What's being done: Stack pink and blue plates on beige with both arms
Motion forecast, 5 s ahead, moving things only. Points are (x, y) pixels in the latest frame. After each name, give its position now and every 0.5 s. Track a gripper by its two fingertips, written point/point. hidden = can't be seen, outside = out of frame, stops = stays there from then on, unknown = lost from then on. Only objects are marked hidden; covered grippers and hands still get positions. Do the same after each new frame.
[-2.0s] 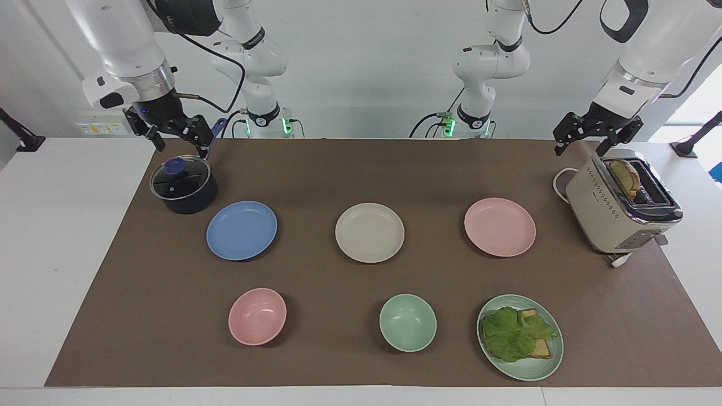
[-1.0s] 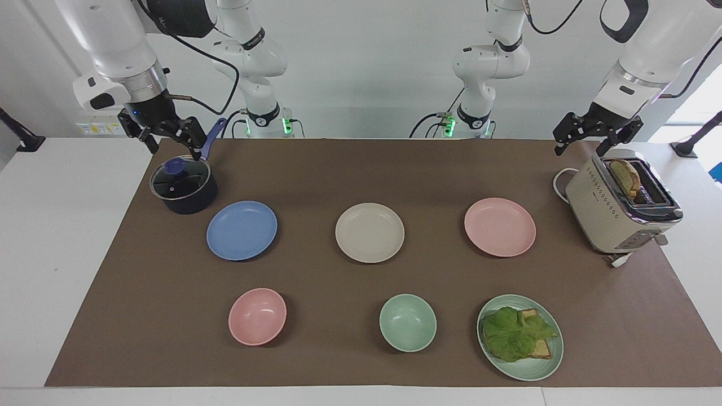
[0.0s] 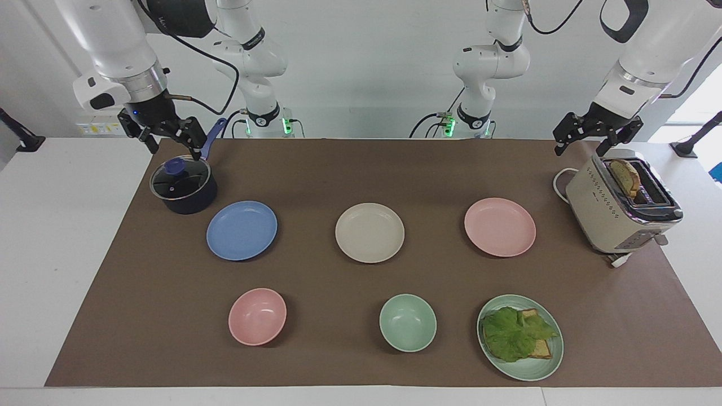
robot's left gripper: (560, 153)/(598, 153) (560, 153)/(598, 153) (560, 153)/(598, 153) (560, 153)/(598, 153) (559, 153)/(598, 153) (559, 153)/(598, 153) (550, 178)/(586, 178) (530, 209)/(561, 208) (520, 221)/(548, 219) (519, 225)/(545, 223) (526, 230)/(535, 229)

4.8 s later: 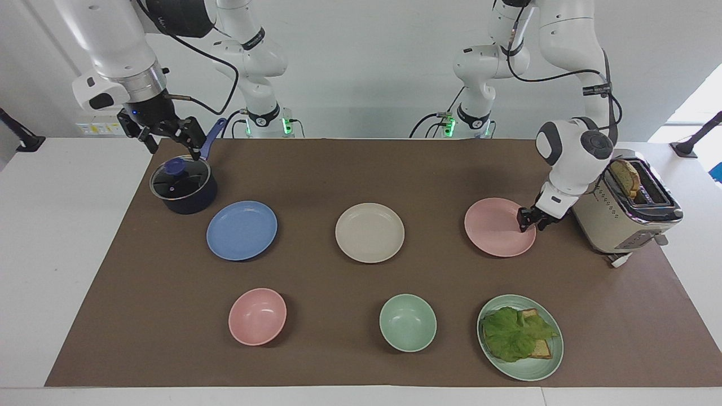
pink plate: (500, 227) (502, 233) (484, 230) (434, 227) (390, 222) (378, 219) (380, 224) (379, 229) (374, 231) stops
robot's left gripper: (521, 230)/(539, 228) (538, 226)/(539, 226) (536, 221)/(538, 221) (459, 215)/(460, 215) (421, 212)/(423, 212) (409, 209)/(410, 209) (410, 213)/(412, 213) (410, 216)/(411, 216) (405, 218)/(414, 215) (403, 218)/(429, 211) (469, 202)/(499, 198)

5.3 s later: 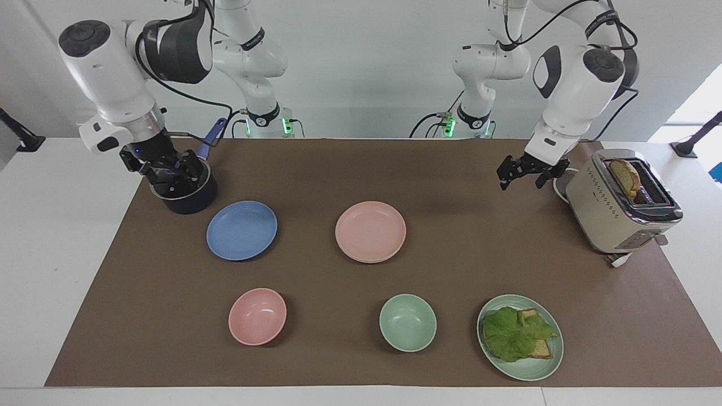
blue plate: (241, 230) (241, 230) (241, 230) (241, 230) (243, 230) (245, 231) (251, 225) (263, 209) (313, 214) (346, 218) (363, 222)
robot's left gripper: (505, 187)/(538, 185) (542, 157)/(579, 156) (551, 138)/(589, 137) stops
robot's right gripper: (156, 183)/(194, 186) (169, 209)/(203, 211) (171, 221)/(203, 223) (178, 224)/(208, 226) (194, 232)/(216, 231) (212, 233)/(215, 233) (216, 230)/(217, 230) (226, 208)/(227, 208) (277, 212)/(278, 212) (310, 217)/(311, 217) (329, 220)/(331, 220)

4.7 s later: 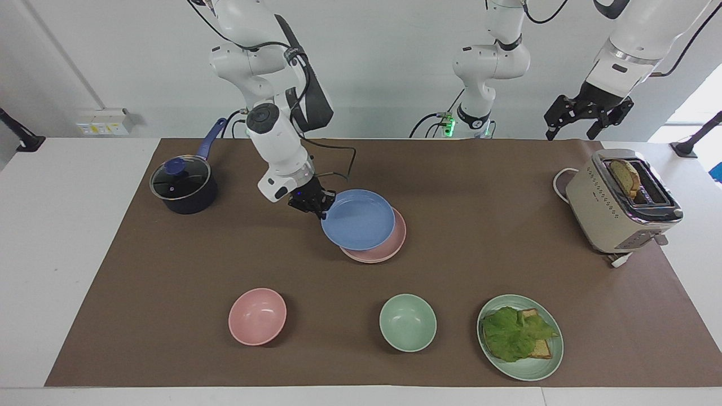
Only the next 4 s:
blue plate: (358, 220) (367, 224) stops
robot's right gripper: (322, 217)/(323, 217) (333, 222)/(334, 221) (334, 225)/(335, 224) (335, 225)/(337, 225) (325, 226)/(346, 224) (280, 206)/(312, 206) (206, 154)/(243, 156) (180, 128)/(220, 133) (175, 135)/(215, 140)

